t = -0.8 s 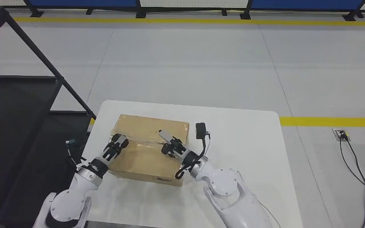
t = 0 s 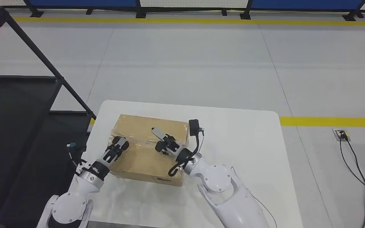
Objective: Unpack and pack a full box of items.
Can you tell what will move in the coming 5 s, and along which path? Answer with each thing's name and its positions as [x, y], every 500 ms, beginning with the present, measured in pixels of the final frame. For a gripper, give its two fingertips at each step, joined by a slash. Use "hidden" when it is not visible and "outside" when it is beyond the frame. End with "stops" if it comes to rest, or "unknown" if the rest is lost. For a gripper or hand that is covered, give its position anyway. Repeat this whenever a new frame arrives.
robot's left gripper: [125, 137]/[125, 137] [124, 138]/[124, 138] [119, 146]/[124, 137] [102, 147]/[102, 134] [82, 153]/[74, 139] [78, 158]/[66, 145] [78, 160]/[66, 147] [97, 155]/[91, 140] [102, 154]/[98, 139] stops
robot's right gripper: [153, 128]/[160, 143] [150, 126]/[158, 142] [147, 125]/[156, 142] [140, 125]/[151, 141] [128, 126]/[142, 142] [119, 121]/[137, 135] [113, 125]/[132, 140] [113, 123]/[131, 140] [121, 128]/[130, 136] [136, 136]/[136, 136] [143, 139]/[143, 139]

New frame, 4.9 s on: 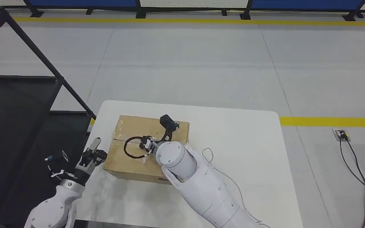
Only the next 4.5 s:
robot's left gripper: [102, 152]/[98, 138] [103, 151]/[99, 137] [102, 150]/[99, 136] [103, 149]/[100, 135] [105, 149]/[102, 135] [109, 151]/[104, 137] [94, 155]/[83, 140] [92, 155]/[81, 140] [92, 155]/[81, 140] [90, 149]/[79, 134]
robot's right gripper: [142, 139]/[142, 139] [154, 138]/[154, 138] [169, 139]/[169, 139] [184, 140]/[184, 140] [195, 139]/[195, 139] [145, 146]/[145, 146] [124, 137]/[124, 138] [130, 137]/[130, 137] [122, 137]/[122, 137] [142, 111]/[143, 111]

